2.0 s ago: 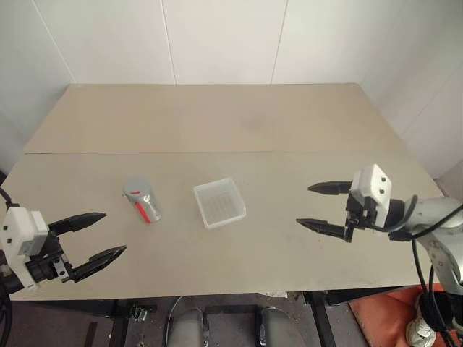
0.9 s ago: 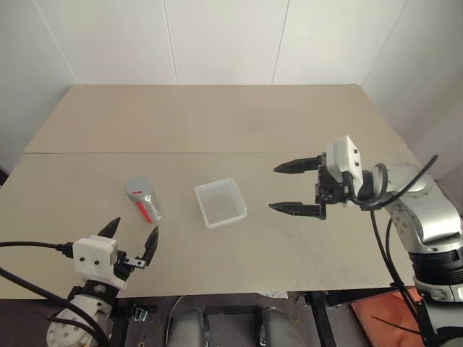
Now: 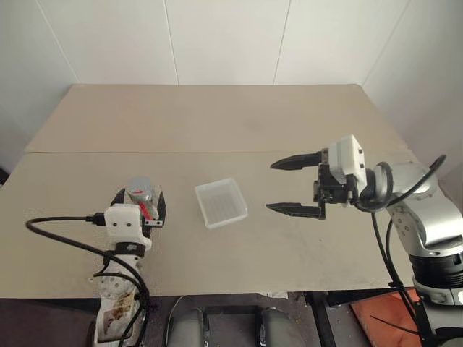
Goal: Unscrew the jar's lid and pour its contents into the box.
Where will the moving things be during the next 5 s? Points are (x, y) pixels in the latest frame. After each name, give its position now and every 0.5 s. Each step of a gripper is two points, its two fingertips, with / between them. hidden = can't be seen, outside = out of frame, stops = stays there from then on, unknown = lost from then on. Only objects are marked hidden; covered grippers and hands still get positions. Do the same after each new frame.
silver jar with red stripe: (145, 203) (153, 197) (187, 169) (203, 171) (209, 172) (213, 185) (213, 189) (209, 181) (208, 180) (194, 182) (203, 179)
grey lid with red mark: (139, 187) (148, 182) (182, 147) (200, 147) (207, 147) (209, 160) (210, 165) (207, 159) (206, 158) (191, 160) (201, 157)
left gripper: (124, 187)/(162, 190) (138, 184)/(162, 183) (181, 150)/(201, 163) (199, 151)/(212, 169) (206, 150)/(216, 171) (209, 159)/(222, 188) (210, 162)/(223, 193) (208, 160)/(219, 184) (207, 158)/(218, 182) (194, 160)/(207, 184) (202, 157)/(214, 181)
right gripper: (270, 167)/(265, 205) (272, 160)/(265, 199) (217, 127)/(205, 164) (204, 129)/(191, 162) (194, 133)/(184, 157) (182, 145)/(191, 177) (178, 144)/(192, 186) (190, 132)/(183, 175) (193, 133)/(179, 168) (239, 118)/(224, 147) (215, 121)/(201, 156)

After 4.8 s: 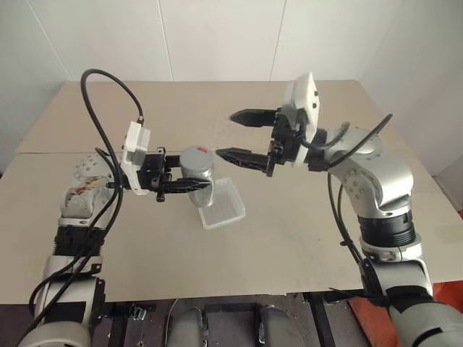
silver jar with red stripe: (199, 181) (210, 176) (206, 175) (201, 174) (201, 174) (201, 175) (202, 176) (199, 172) (200, 156) (216, 148) (224, 152)
grey lid with red mark: (196, 159) (208, 153) (205, 152) (198, 152) (198, 152) (199, 153) (199, 150) (247, 162) (287, 196) (291, 210) (292, 210)
left gripper: (199, 160)/(211, 183) (207, 154)/(219, 178) (204, 153)/(215, 177) (200, 153)/(212, 175) (200, 153)/(213, 176) (200, 155)/(213, 178) (201, 156)/(214, 179) (200, 153)/(213, 175) (205, 139)/(213, 158) (227, 148)/(225, 158) (237, 163)/(232, 166)
right gripper: (229, 118)/(216, 152) (193, 125)/(179, 162) (202, 129)/(189, 164) (221, 127)/(207, 160) (222, 136)/(210, 172) (207, 138)/(196, 170) (193, 135)/(182, 159) (244, 149)/(231, 165) (283, 166)/(267, 184) (269, 172)/(260, 197) (258, 170)/(251, 196)

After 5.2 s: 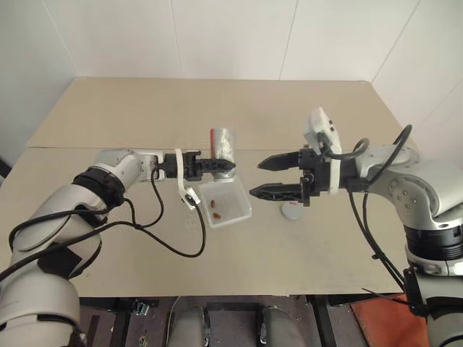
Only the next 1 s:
silver jar with red stripe: (224, 154) (188, 139) (179, 178)
left gripper: (236, 166)/(231, 168) (185, 125)/(200, 142) (171, 166)/(191, 170)
right gripper: (257, 166)/(249, 192) (256, 158)/(246, 187) (264, 160)/(252, 189)

